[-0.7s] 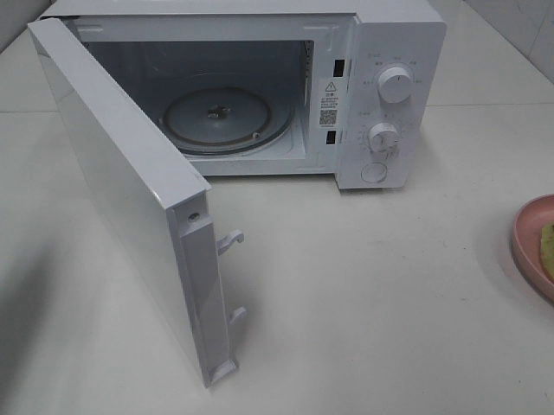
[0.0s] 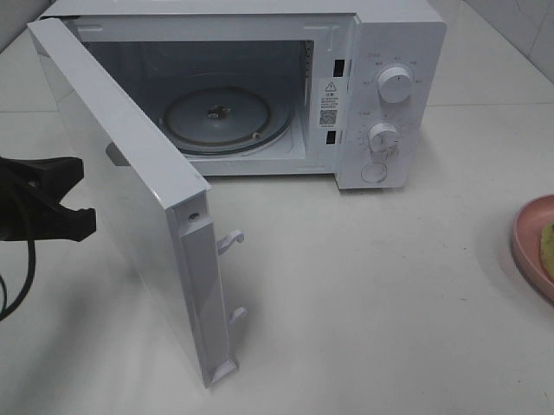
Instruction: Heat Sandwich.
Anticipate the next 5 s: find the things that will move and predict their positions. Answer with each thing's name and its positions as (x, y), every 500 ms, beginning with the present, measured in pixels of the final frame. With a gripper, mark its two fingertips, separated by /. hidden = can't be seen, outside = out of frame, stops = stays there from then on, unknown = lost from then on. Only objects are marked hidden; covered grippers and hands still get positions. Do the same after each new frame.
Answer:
white microwave door: (132, 188) (171, 167) (196, 140) (206, 120) (206, 115) (206, 112) stops
black gripper: (93, 221)/(81, 169) (159, 198)/(142, 151) (250, 164)/(225, 127) (319, 131)/(286, 101) (353, 111)/(318, 88) (361, 114)/(326, 92) (365, 120)/(330, 98) (366, 117)/(331, 96) (366, 113)/(332, 93) (364, 127)/(331, 109) (355, 163)/(327, 148)

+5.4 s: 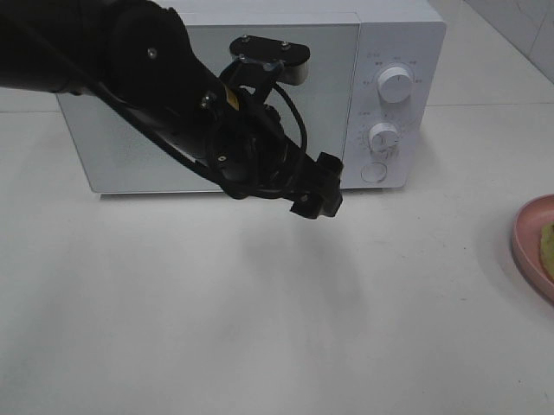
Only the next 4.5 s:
black gripper: (332, 211)/(310, 213) (293, 251)/(265, 248) (206, 246)/(170, 241) (57, 220)/(28, 213) outside outside outside outside outside outside

